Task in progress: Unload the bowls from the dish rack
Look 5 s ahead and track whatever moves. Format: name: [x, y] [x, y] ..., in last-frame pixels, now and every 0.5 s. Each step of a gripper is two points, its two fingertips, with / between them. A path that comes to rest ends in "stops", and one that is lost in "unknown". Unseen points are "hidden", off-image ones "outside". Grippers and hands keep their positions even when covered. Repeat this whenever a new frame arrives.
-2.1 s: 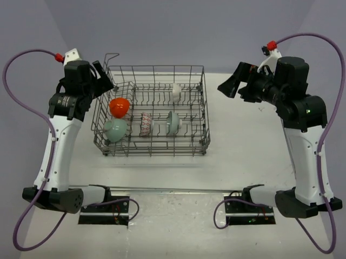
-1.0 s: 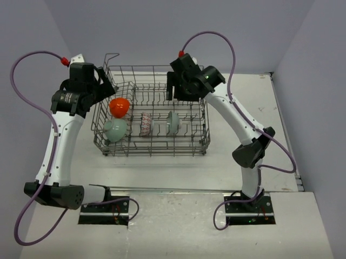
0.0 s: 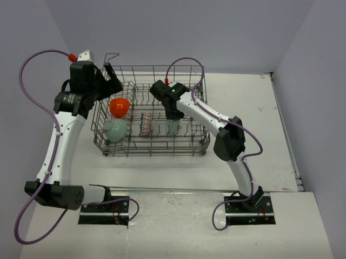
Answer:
pale green bowl: [174, 123] [174, 123] [174, 123] [174, 123] [173, 119] [169, 103] [183, 87] [232, 58] [242, 50] [234, 47] [237, 60]
robot's left gripper: [102, 93]/[121, 84] [104, 94]/[123, 86] [108, 100]/[126, 94] [111, 100]/[130, 95] [111, 98]/[130, 93] [112, 95]/[130, 92] [117, 82]/[135, 80] [118, 89]/[136, 85] [120, 89]/[137, 85] [123, 78]/[140, 76] [125, 69]/[142, 67]
robot's right gripper: [175, 118]/[180, 118] [176, 119]/[180, 118] [177, 118]/[180, 118] [177, 117]/[179, 117] [169, 111]/[170, 110] [163, 95]/[164, 95] [174, 83]/[174, 83] [250, 51]/[251, 51] [247, 49]/[248, 49] [241, 57]/[241, 57] [256, 49]/[256, 49]

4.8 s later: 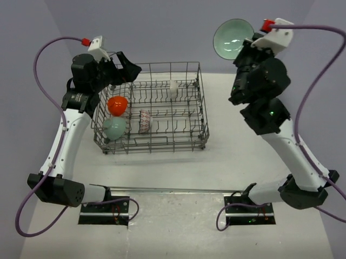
pale green bowl: [234, 39] [239, 82] [241, 110] [238, 112] [241, 110] [242, 113] stops
robot's left gripper: [123, 70]/[140, 68] [134, 76]/[152, 73] [142, 78]/[160, 76] [152, 77]/[169, 74] [156, 78]/[173, 74] [159, 83]/[175, 77] [160, 84]/[171, 76] [165, 86]/[174, 80] [169, 83]/[176, 78] [171, 86]/[177, 82] [175, 85]/[176, 85]
robot's right gripper: [253, 39]/[253, 39] [249, 83]/[249, 83] [253, 108]/[253, 108] [250, 113]/[251, 113] [253, 108]/[253, 108] [252, 117]/[253, 118] [245, 115]/[256, 119] [235, 98]/[247, 103] [235, 107]/[247, 111] [236, 110]/[248, 114] [236, 110]/[248, 115]

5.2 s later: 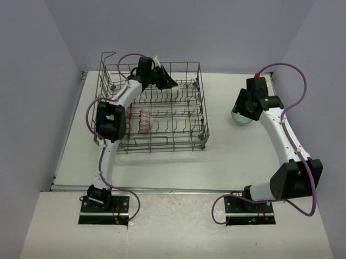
small white scalloped bowl: [174, 90] [174, 90] [173, 89] [173, 85] [174, 75] [183, 74] [159, 92] [151, 88] [117, 91] [86, 90] [63, 111]
robot's left gripper: [177, 86]/[177, 86] [177, 85]/[177, 85] [175, 84]/[175, 84] [173, 78]/[173, 78] [174, 70]/[174, 70] [187, 69]/[187, 69] [167, 87]/[167, 87] [160, 83]/[160, 83] [126, 87]/[126, 87] [100, 86]/[100, 86] [74, 111]/[74, 111]
robot's right gripper: [236, 111]/[248, 115] [235, 112]/[246, 116] [235, 112]/[246, 116] [235, 112]/[246, 116] [234, 109]/[245, 112] [230, 106]/[241, 110] [225, 108]/[236, 111] [213, 107]/[224, 109] [209, 104]/[220, 107] [188, 97]/[200, 97] [172, 105]/[184, 103]

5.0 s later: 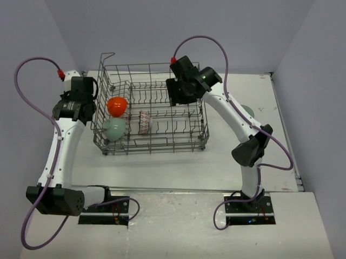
small white scalloped bowl: [63, 111] [67, 128] [73, 137] [76, 139] [79, 141] stops
robot's left gripper: [74, 111]/[74, 111] [69, 125]/[69, 125] [78, 132]/[79, 132] [83, 137]/[84, 137] [82, 139]/[86, 137] [75, 112]/[81, 108] [97, 76]/[103, 72] [132, 100]/[136, 97] [139, 112]/[144, 109] [140, 120]/[145, 118] [150, 120]/[151, 119]
robot's right gripper: [172, 105]/[184, 103] [174, 111]/[185, 108] [176, 112]/[188, 110] [176, 111]/[188, 109] [176, 110]/[188, 107] [176, 109]/[188, 106] [176, 110]/[188, 108] [181, 112]/[193, 110] [207, 93]/[221, 94] [215, 90]/[228, 91] [217, 89]/[231, 91]

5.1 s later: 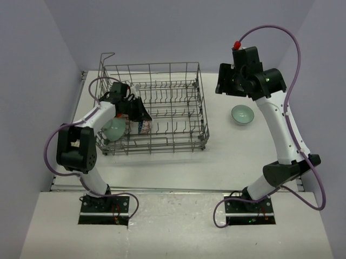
red and blue patterned bowl: [145, 123] [146, 121] [151, 118] [149, 104] [162, 89] [202, 91] [210, 101] [184, 94] [126, 95] [95, 98] [97, 89]
robot's left gripper: [150, 120]/[151, 119] [150, 115]/[151, 115] [154, 114]/[154, 113] [151, 101]/[151, 101] [164, 87]/[164, 87] [209, 91]/[209, 91] [219, 104]/[220, 104] [199, 96]/[200, 97] [138, 93]/[139, 93] [107, 91]/[108, 90] [108, 81]/[109, 80]
robot's right gripper: [217, 90]/[231, 91] [218, 90]/[231, 91] [218, 90]/[232, 92] [218, 90]/[232, 92] [223, 88]/[237, 90] [253, 83]/[268, 89] [256, 93]/[271, 99] [242, 94]/[256, 99] [221, 91]/[234, 94] [212, 92]/[225, 94] [211, 93]/[224, 94]

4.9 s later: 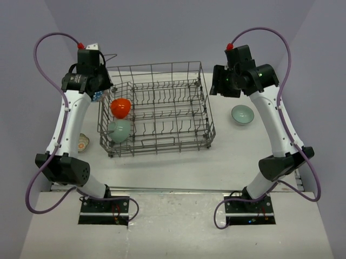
red and blue patterned bowl: [97, 91] [97, 83] [77, 82] [78, 97] [81, 109] [80, 112] [79, 117] [81, 119] stops
robot's left gripper: [107, 84]/[108, 84] [109, 75]/[109, 74] [87, 72]/[87, 72] [87, 90]/[87, 90] [91, 106]/[92, 106] [89, 111]/[90, 111] [89, 116]/[89, 116] [87, 119]/[92, 117] [86, 116]/[96, 112] [86, 101]/[96, 95] [90, 102]/[100, 96]
robot's right gripper: [211, 93]/[224, 94] [211, 93]/[224, 95] [209, 97]/[222, 98] [206, 98]/[218, 99] [205, 97]/[217, 98] [185, 97]/[197, 97] [154, 104]/[163, 105] [134, 115]/[142, 119] [123, 123]/[133, 127] [122, 123]/[132, 125] [125, 114]/[136, 116]

